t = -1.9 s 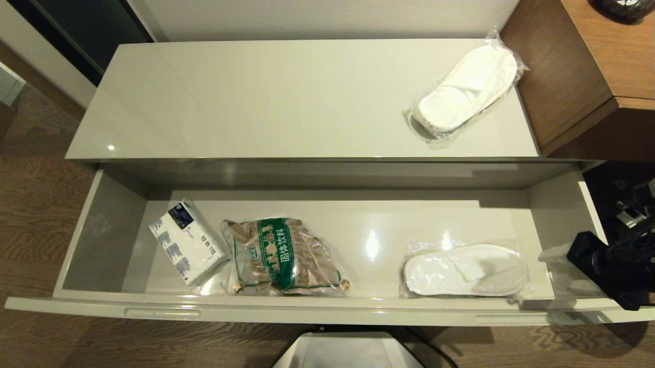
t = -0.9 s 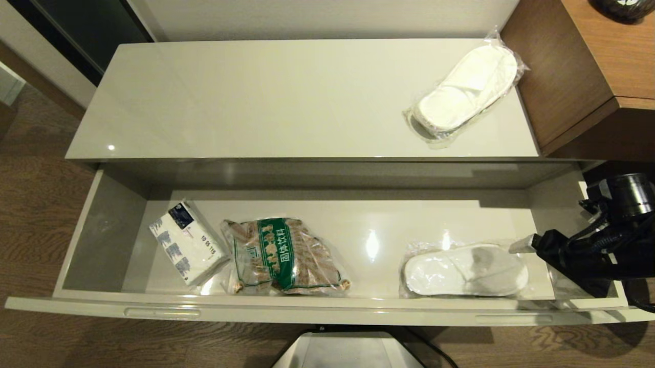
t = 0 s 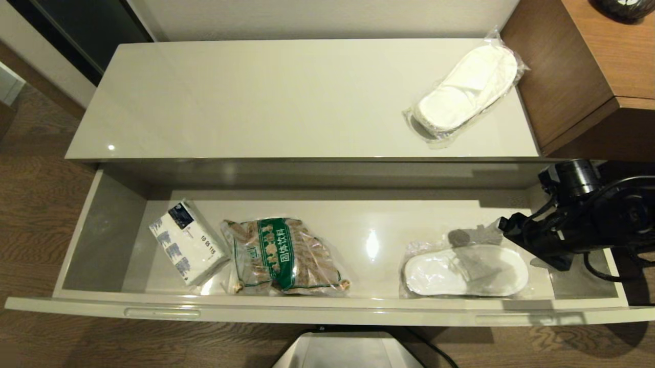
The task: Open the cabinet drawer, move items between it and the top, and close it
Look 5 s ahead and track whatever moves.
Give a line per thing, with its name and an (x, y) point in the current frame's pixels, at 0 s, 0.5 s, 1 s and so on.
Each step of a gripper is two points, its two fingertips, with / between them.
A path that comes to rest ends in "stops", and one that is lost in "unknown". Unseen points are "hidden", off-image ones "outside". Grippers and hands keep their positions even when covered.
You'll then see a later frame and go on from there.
robot's right gripper: (479, 225)/(524, 252) (473, 224)/(515, 252) (474, 229)/(515, 260) (470, 235)/(511, 265) (469, 244)/(508, 274) (465, 242)/(503, 271) (456, 247)/(495, 275) (455, 258)/(494, 286) (455, 263)/(494, 291) (459, 259)/(492, 283) (473, 259)/(478, 263)

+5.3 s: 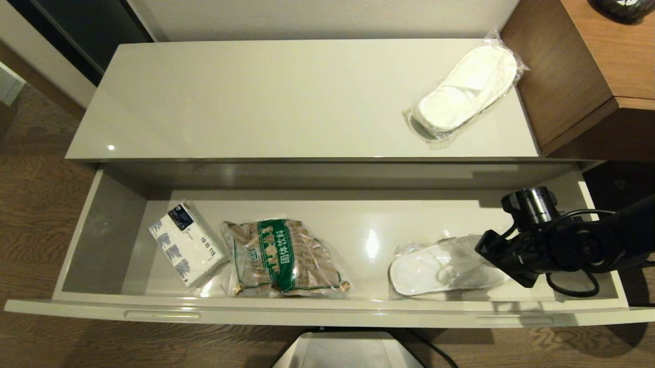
white slippers in plastic bag: (452, 266) (460, 257) (466, 250) stops
robot's right gripper: (476, 254)/(477, 255) (485, 239)/(487, 240) (521, 231)/(523, 232) (519, 239)/(520, 240) (484, 233)/(504, 246) (479, 228)/(514, 250) (477, 231)/(516, 257) (471, 238)/(510, 264) (465, 233)/(504, 259) (457, 231)/(497, 255) (454, 234)/(493, 258)

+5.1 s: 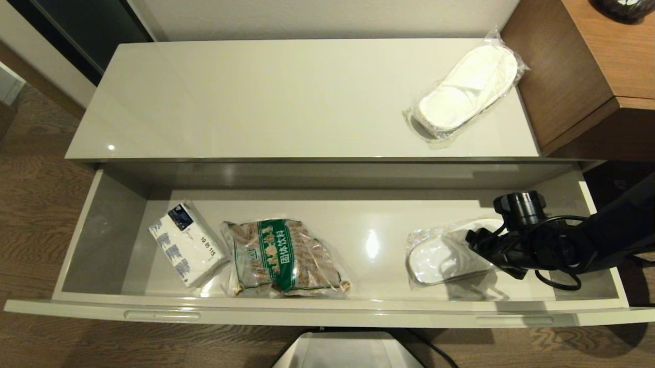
robot's right gripper: (453, 234)/(492, 258) (454, 233)/(492, 257) (456, 230)/(491, 252) (471, 237)/(477, 241) (482, 236)/(483, 237) (494, 225)/(495, 226) (500, 219)/(501, 219) (493, 214)/(495, 215) (498, 198)/(500, 199) (487, 207)/(488, 207) (475, 223)/(476, 223)

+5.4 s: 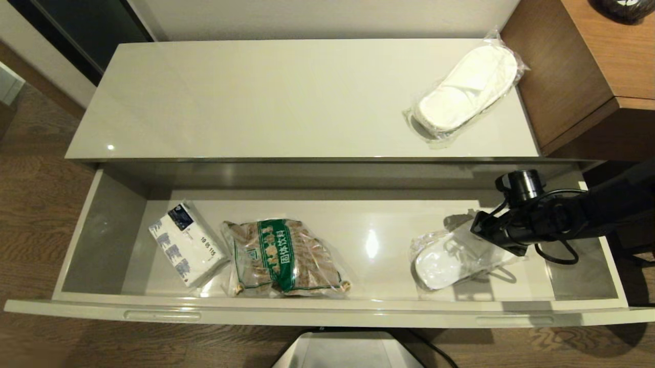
white slippers in plastic bag: (469, 249) (470, 251) (473, 252) (477, 255) (485, 259) stops
robot's right gripper: (475, 233)/(476, 233) (477, 237)/(478, 238) (479, 238)/(480, 239) (471, 232)/(488, 241) (466, 228)/(494, 244) (466, 226)/(500, 246) (469, 219)/(506, 242) (459, 211)/(499, 236) (459, 207)/(498, 234) (484, 203)/(523, 232) (496, 201)/(534, 230)

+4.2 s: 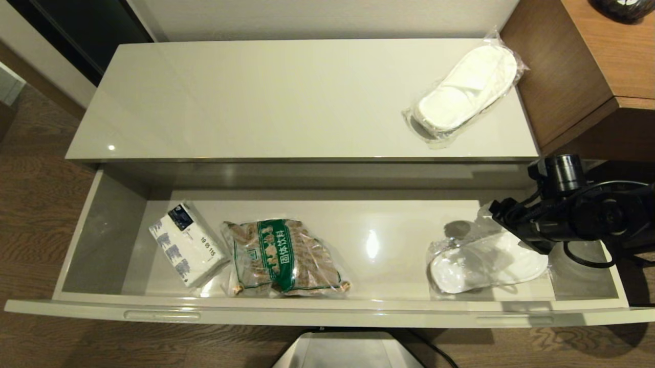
white slippers in plastic bag: (489, 262) (489, 262) (489, 262) (489, 262) (491, 262) (492, 262) (489, 264) (481, 269) stops
robot's right gripper: (473, 206)/(512, 235) (490, 203)/(528, 232) (500, 200)/(537, 229) (503, 203)/(539, 232) (500, 214)/(536, 242) (498, 220)/(533, 248) (496, 226)/(531, 254) (484, 233)/(521, 264) (476, 239)/(512, 268) (474, 246)/(509, 275) (475, 250)/(510, 280)

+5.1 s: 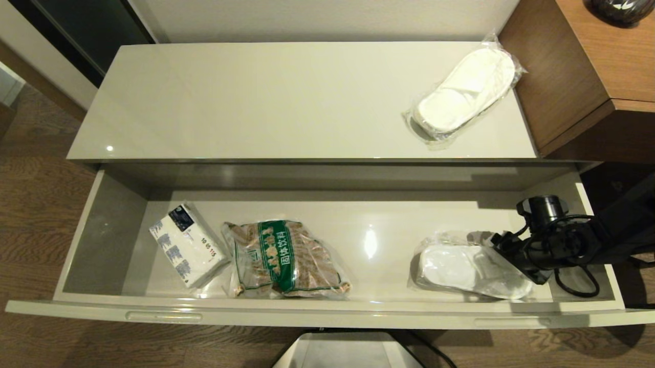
white slippers in plastic bag: (477, 270) (474, 274) (471, 273) (466, 271) (465, 269) (467, 270) (467, 271) (467, 266) (471, 257) (482, 253) (491, 248)
robot's right gripper: (475, 251)/(511, 281) (468, 259)/(507, 287) (467, 255)/(504, 283) (469, 231)/(506, 259) (469, 238)/(505, 265) (466, 246)/(501, 273) (473, 248)/(497, 265) (484, 227)/(500, 238) (506, 207)/(507, 208) (520, 201)/(521, 202) (537, 203)/(538, 204)

